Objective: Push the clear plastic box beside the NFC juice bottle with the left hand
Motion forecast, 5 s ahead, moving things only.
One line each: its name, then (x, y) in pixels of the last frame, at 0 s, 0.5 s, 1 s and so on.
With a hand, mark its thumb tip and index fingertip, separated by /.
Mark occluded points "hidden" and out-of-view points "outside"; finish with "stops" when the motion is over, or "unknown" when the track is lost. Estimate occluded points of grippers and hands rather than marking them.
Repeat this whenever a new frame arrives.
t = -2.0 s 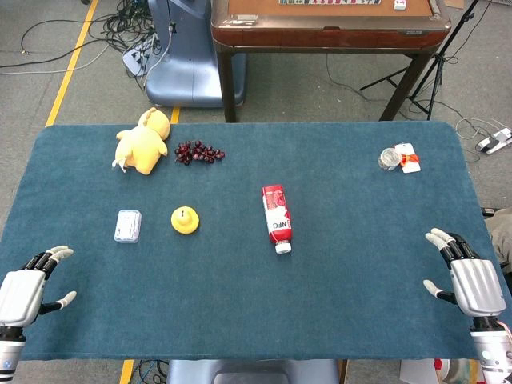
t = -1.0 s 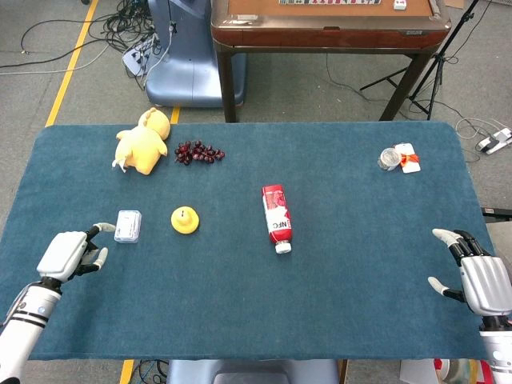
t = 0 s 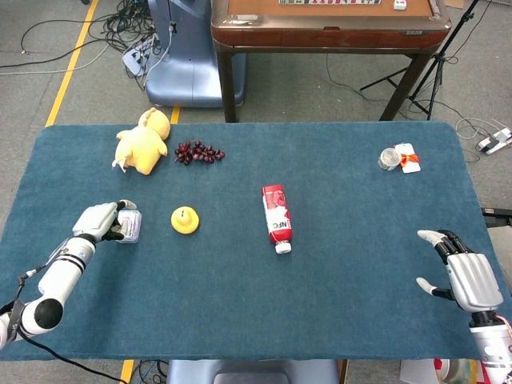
clear plastic box: (128, 226) (128, 226) (128, 228) (127, 235) (121, 252) (118, 260) stops
left hand: (126, 224)/(135, 207) (128, 222)/(136, 205) (128, 222)/(134, 208) (128, 230)/(133, 218) (124, 245)/(132, 236) (116, 250)/(124, 240) (95, 252)/(96, 235) (79, 240)/(72, 230) (90, 245)/(83, 237) (98, 251)/(91, 243) (101, 255)/(94, 247)

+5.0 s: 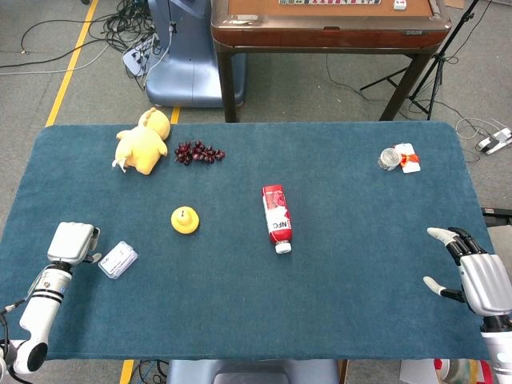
clear plastic box: (118, 260) (123, 261) (130, 262) (139, 262) (150, 261) (161, 259) (170, 259) (179, 258) (187, 256) (192, 255) (192, 255)
left hand: (101, 255)/(94, 247) (108, 259)/(102, 251) (116, 261)/(110, 253) (125, 263)/(120, 255) (137, 263)/(131, 255) (148, 261)/(143, 254) (157, 262)/(151, 254) (167, 263)/(162, 254) (177, 264)/(172, 254) (180, 263)/(175, 253) (164, 255)/(160, 246)

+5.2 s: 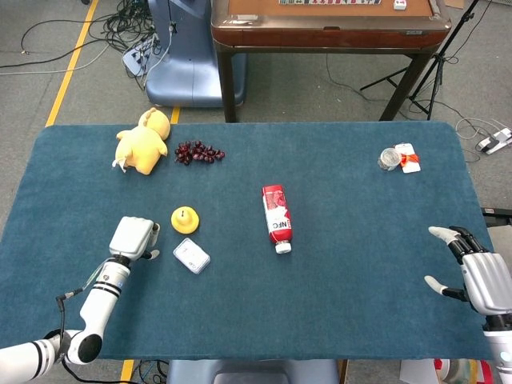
clear plastic box: (192, 255) (192, 255) (202, 257) (210, 258) (210, 258) (210, 258) (210, 258) (215, 256) (219, 250) (222, 244) (224, 239)
left hand: (158, 252)/(154, 243) (166, 250)/(162, 242) (183, 254)/(179, 246) (188, 260)/(183, 251) (186, 267)/(181, 259) (198, 274)/(193, 265) (203, 271)/(199, 261) (209, 267)/(204, 257) (214, 262)/(210, 252) (219, 256)/(215, 247) (222, 251)/(218, 243)
right hand: (426, 278)/(430, 229) (426, 278)/(429, 229) (427, 277)/(431, 228) (428, 277)/(433, 227) (430, 276)/(436, 227) (434, 275)/(441, 225) (435, 275)/(443, 225) stops

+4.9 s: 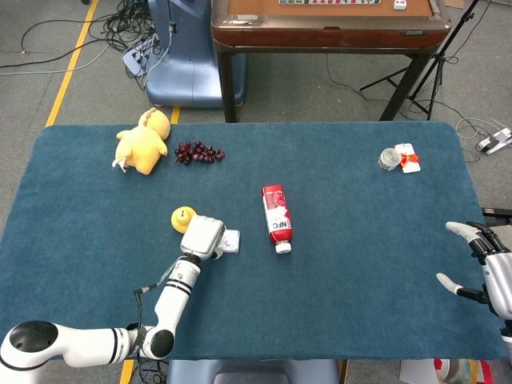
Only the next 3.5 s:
clear plastic box: (223, 241) (225, 235) (226, 230) (227, 225) stops
left hand: (222, 252)/(218, 244) (224, 246)/(220, 238) (225, 241)/(222, 233) (228, 237)/(224, 228) (218, 242)/(214, 233) (178, 252)/(174, 240) (108, 267)/(102, 249) (76, 301)/(70, 277)
right hand: (438, 275)/(446, 225) (438, 275)/(447, 224) (440, 275)/(449, 225) (441, 275)/(451, 225) (441, 276)/(450, 225) (443, 277)/(452, 227) (442, 282)/(443, 234) (442, 285)/(442, 237)

